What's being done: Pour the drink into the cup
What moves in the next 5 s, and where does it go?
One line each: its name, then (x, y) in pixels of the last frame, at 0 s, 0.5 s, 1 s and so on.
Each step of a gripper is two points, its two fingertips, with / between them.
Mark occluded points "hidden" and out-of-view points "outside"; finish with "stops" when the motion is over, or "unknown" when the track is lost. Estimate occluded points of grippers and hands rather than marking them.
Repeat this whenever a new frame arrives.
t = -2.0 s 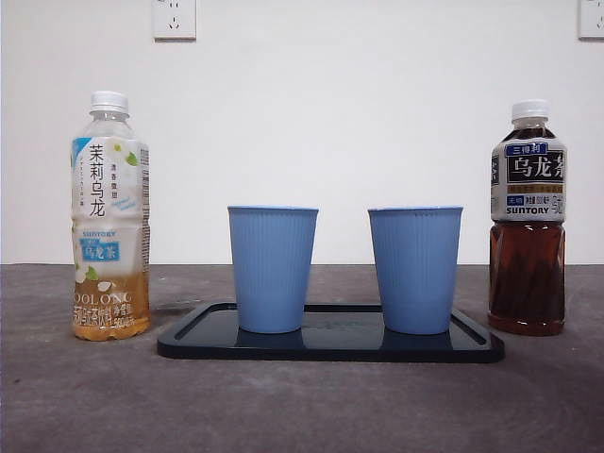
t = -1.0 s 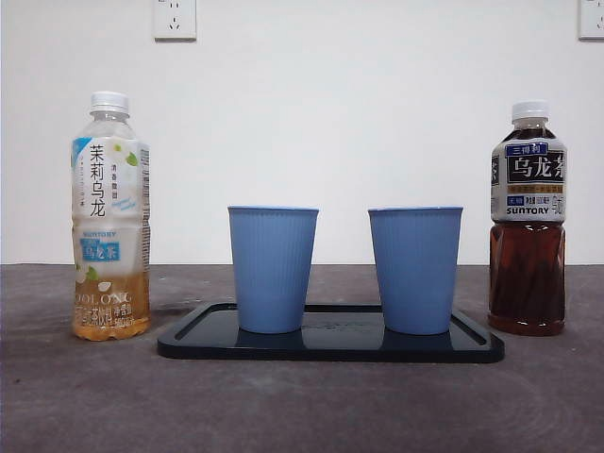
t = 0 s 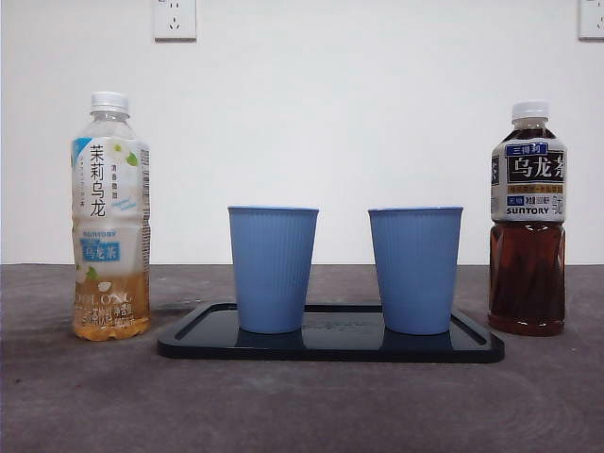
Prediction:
dark oolong tea bottle: (528, 221) (528, 221) (528, 221) (528, 221) (528, 221) (530, 221) (538, 219) (560, 165) (566, 136) (556, 151) (548, 149)
left gripper: outside outside outside (16, 17)/(0, 71) (23, 16)/(0, 71) (23, 16)/(0, 71) (23, 17)/(0, 71) (28, 30)/(0, 83) (29, 31)/(0, 84) (29, 21)/(0, 75) (37, 15)/(0, 70)
right gripper: outside outside (554, 46)/(602, 82) (503, 150)/(590, 178) (477, 196)/(555, 213) (483, 208)/(527, 218) (495, 208)/(533, 215) (517, 160)/(552, 169) (540, 156)/(569, 154) (562, 193)/(577, 175) (562, 192)/(573, 173)

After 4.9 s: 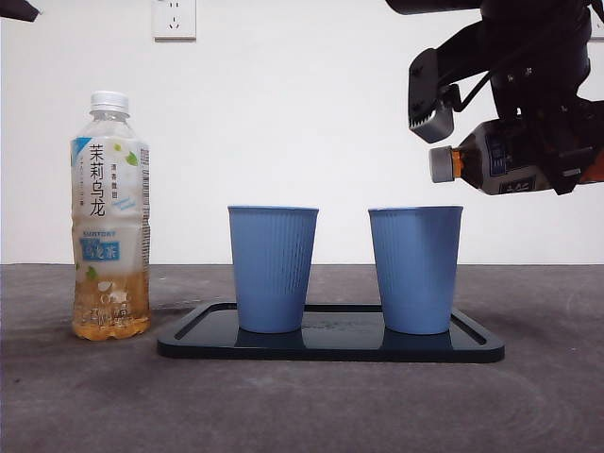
dark oolong tea bottle: (549, 150) (544, 147) (536, 140) (533, 151) (525, 197) (525, 214) (527, 220) stops
left gripper: (37, 16)/(0, 71) (38, 14)/(0, 69) (37, 16)/(0, 71) (40, 25)/(0, 79) (45, 50)/(0, 102) (46, 54)/(0, 106) (46, 54)/(0, 106) (47, 62)/(0, 113) (94, 74)/(24, 126) (98, 141)/(18, 168) (127, 171)/(50, 193)
right gripper: (562, 193)/(574, 174) (550, 186)/(565, 169) (499, 161)/(532, 155) (486, 148)/(526, 145) (481, 191)/(521, 193) (481, 206)/(521, 209) (471, 192)/(537, 196) (494, 141)/(569, 147) (541, 50)/(601, 64) outside outside

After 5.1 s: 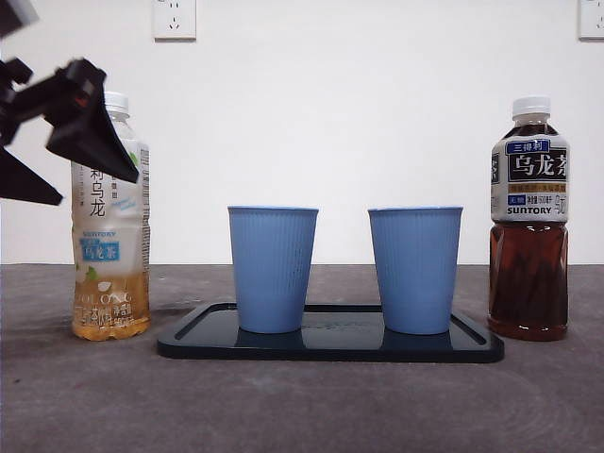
white-labelled jasmine tea bottle: (110, 219) (110, 219) (114, 217) (111, 190) (92, 170) (84, 152) (105, 158) (109, 178) (97, 180) (94, 168) (97, 152)
left gripper: (136, 178)/(60, 200) (160, 198)/(90, 215) (147, 207)/(107, 217) (146, 182)/(104, 190) (130, 169)/(90, 166) (118, 162)/(82, 142) (134, 180)/(109, 156) (128, 205)/(113, 178) (108, 212)/(100, 183) (102, 200)/(98, 171) (106, 185)/(104, 156)

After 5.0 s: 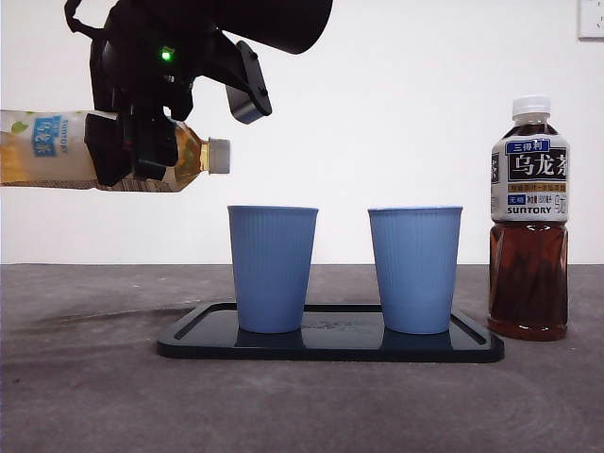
white-labelled jasmine tea bottle: (97, 151) (106, 151) (115, 140) (120, 142) (108, 155) (107, 71) (112, 79) (125, 152) (135, 191) (135, 217) (132, 218)
left gripper: (106, 184)/(105, 156) (116, 185)/(117, 156) (123, 176)/(128, 147) (129, 177)/(131, 149) (125, 185)/(111, 155) (136, 87)/(98, 69) (147, 89)/(104, 82) (158, 153)/(115, 151) (168, 188)/(126, 190) (168, 211)/(126, 214) (167, 210)/(118, 215)

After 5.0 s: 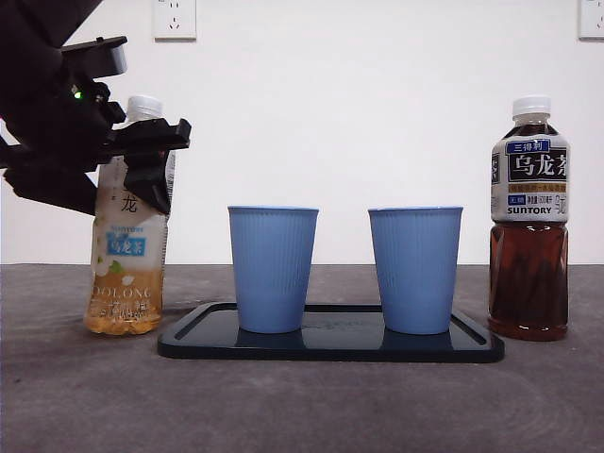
left gripper: (168, 213)/(121, 218) (148, 132)/(48, 149) (18, 33)/(0, 66) outside outside outside outside outside outside outside outside

